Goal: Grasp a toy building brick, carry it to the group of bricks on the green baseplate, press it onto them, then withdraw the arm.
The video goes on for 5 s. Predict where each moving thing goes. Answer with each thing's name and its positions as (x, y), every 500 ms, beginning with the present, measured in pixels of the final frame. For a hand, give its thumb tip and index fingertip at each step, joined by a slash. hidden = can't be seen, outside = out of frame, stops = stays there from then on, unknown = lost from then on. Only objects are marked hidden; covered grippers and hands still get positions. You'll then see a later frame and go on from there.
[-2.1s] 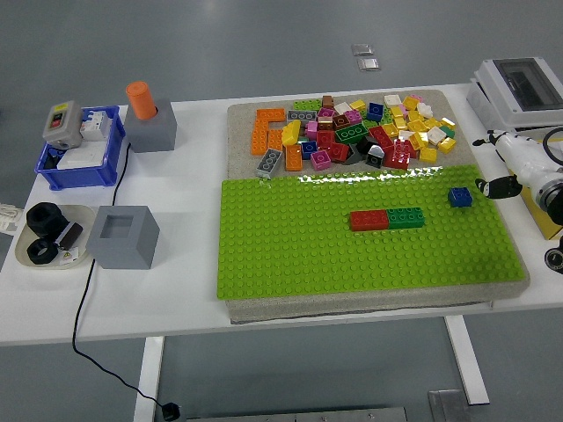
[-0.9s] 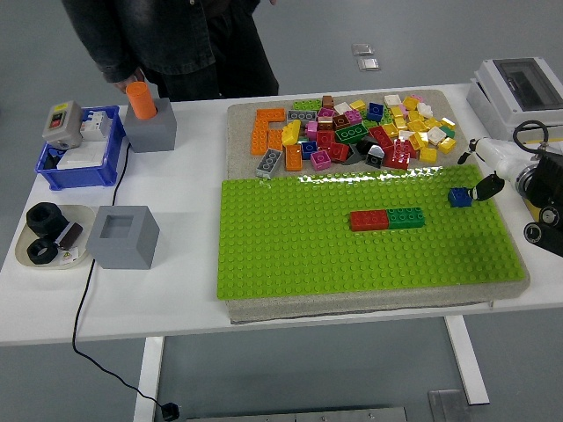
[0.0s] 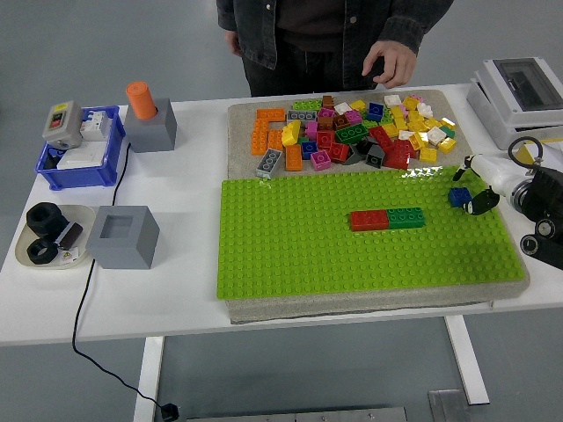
blue square toy brick: (459, 197) (459, 197) (460, 197) (462, 196) (462, 193) (445, 176) (417, 184) (387, 196) (371, 206) (363, 211) (362, 215)
blue square toy brick: (375, 112) (375, 112) (365, 100) (348, 82) (350, 83) (350, 82) (356, 85) (384, 99) (448, 150) (463, 196) (462, 196)
white and black robot hand: (464, 207)/(454, 179) (464, 208)/(454, 186) (464, 209)/(454, 188) (466, 207)/(454, 187) (465, 204)/(454, 183) (446, 187)/(436, 167) (417, 194)/(409, 174) (387, 207)/(378, 187) (373, 218)/(363, 196) (366, 224)/(355, 202) (364, 229)/(354, 207)
human hand on the left: (239, 53)/(239, 57) (238, 62)/(238, 68) (236, 61)/(237, 67) (235, 63)/(237, 69) (235, 63)/(237, 69) (235, 63)/(237, 70) (235, 64)/(237, 71) (236, 63)/(238, 69) (237, 56)/(238, 62) outside (158, 13)/(150, 21)
human hand on the right: (364, 74)/(375, 80) (369, 100)/(376, 115) (361, 93)/(368, 107) (339, 78)/(348, 91) (342, 78)/(345, 92) (342, 78)/(345, 91) (347, 79)/(347, 92) (377, 94)/(381, 104) (444, 141)/(453, 157) (432, 151)/(445, 168) (299, 47)/(303, 52)

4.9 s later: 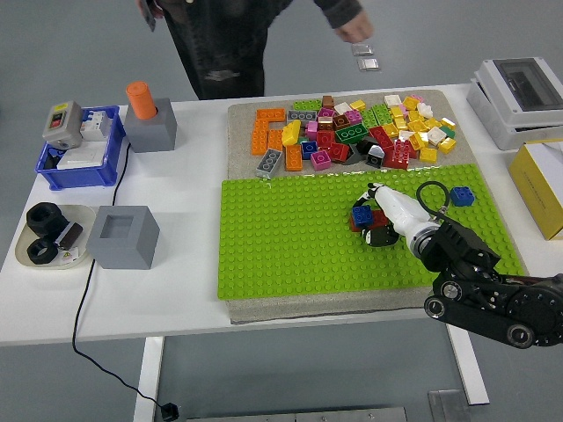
white and black robot hand: (364, 229)/(354, 207) (364, 229)/(354, 206) (364, 228)/(353, 205) (362, 226)/(353, 203) (362, 225)/(353, 201) (362, 226)/(353, 201) (361, 224)/(354, 197) (362, 225)/(354, 199) (363, 227)/(355, 201) (363, 226)/(355, 200) (366, 219)/(358, 191)
human hand on the right: (343, 39)/(355, 42) (165, 70)/(148, 82) outside outside outside outside outside outside outside outside outside

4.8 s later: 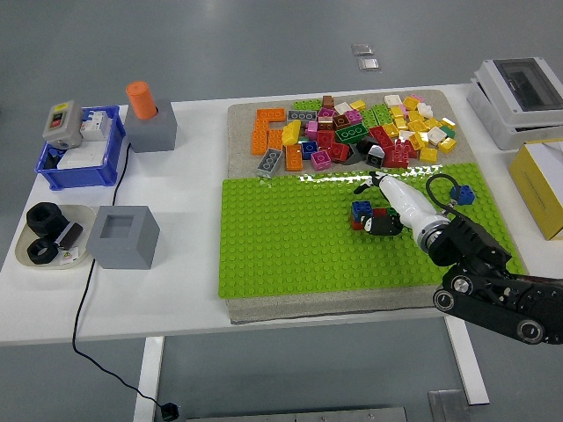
white and black robot hand: (362, 218)/(355, 193) (371, 222)/(364, 189) (361, 219)/(360, 193) (356, 229)/(358, 207) (357, 232)/(361, 210) (358, 229)/(359, 209) (361, 229)/(360, 210) (361, 228)/(360, 209) (362, 212)/(363, 195) (425, 178)/(432, 146) (465, 175)/(479, 138)

